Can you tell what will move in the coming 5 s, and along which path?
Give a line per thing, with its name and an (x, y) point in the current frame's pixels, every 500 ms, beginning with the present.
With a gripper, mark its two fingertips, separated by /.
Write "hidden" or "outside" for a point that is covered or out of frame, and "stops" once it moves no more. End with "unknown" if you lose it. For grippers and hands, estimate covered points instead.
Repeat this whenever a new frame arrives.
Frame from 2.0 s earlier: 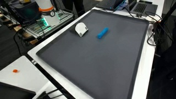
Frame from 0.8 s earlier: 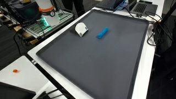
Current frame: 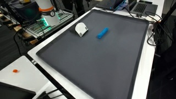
white dough scraper: (81, 29) (81, 29) (81, 29) (81, 29) (81, 29) (81, 29) (82, 29) (83, 29) (83, 29) (86, 24) (92, 15)
gripper: (77, 8)/(88, 7) (77, 12)/(88, 12) (76, 17)/(86, 18) (76, 21)/(86, 22) (78, 24)/(87, 24) (79, 26)/(88, 26) (81, 27)/(88, 27) (84, 28)/(86, 28) (85, 28)/(85, 28) (87, 23)/(88, 23) (91, 13)/(92, 13)

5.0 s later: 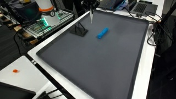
white dough scraper: (92, 15) (99, 14) (103, 15) (105, 15) (105, 15) (106, 18) (107, 20) (108, 23) (108, 25) (109, 26) (108, 27)
gripper: (91, 13)/(92, 13) (97, 11)/(98, 11) (102, 14)/(102, 14) (103, 15)/(103, 15) (103, 16)/(103, 15) (104, 18)/(104, 18) (105, 21)/(105, 21) (106, 24)/(106, 23) (107, 25)/(107, 25) (107, 26)/(107, 26) (107, 27)/(107, 27)

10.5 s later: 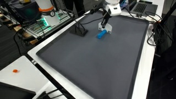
gripper: (103, 28)/(103, 28) (104, 27)/(104, 27) (105, 26)/(105, 26) (106, 25)/(106, 24) (104, 26)/(104, 26) (102, 28)/(102, 27) (101, 28)/(102, 28) stops

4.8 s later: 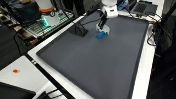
white dough scraper: (103, 29) (104, 27) (103, 27) (102, 28) (101, 29) (100, 30) (101, 31) (101, 30) (101, 29) (103, 24) (102, 20)
gripper: (101, 29)/(101, 29) (102, 28)/(102, 27) (102, 27)/(102, 26) (99, 28)/(100, 28) (98, 30)/(99, 29) (98, 30)/(99, 30) (98, 30)/(99, 30) (99, 30)/(99, 29) (99, 29)/(99, 29) (101, 24)/(101, 24) (100, 18)/(101, 18)

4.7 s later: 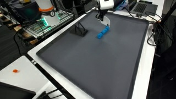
white dough scraper: (104, 21) (101, 19) (93, 19) (88, 23) (86, 25) (83, 28) (83, 28) stops
gripper: (102, 21)/(102, 20) (98, 17)/(98, 17) (92, 17)/(93, 17) (88, 21)/(89, 21) (86, 25)/(87, 25) (85, 27)/(85, 27) stops

